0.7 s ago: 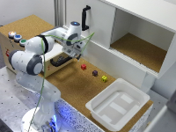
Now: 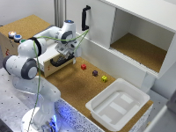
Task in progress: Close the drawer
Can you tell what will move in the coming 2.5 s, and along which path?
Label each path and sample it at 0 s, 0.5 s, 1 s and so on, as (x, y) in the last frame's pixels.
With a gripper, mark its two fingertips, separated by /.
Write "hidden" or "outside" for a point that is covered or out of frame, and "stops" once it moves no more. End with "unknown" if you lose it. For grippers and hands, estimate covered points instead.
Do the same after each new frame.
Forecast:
wooden drawer with black handle: (54, 57) (54, 57) (54, 57) (54, 56) (49, 53) (46, 51)
gripper: (75, 59)/(68, 55) (73, 61)/(68, 58) (70, 59)/(69, 58) (69, 58)/(69, 58) (63, 54)/(63, 54) (57, 48)/(57, 48)

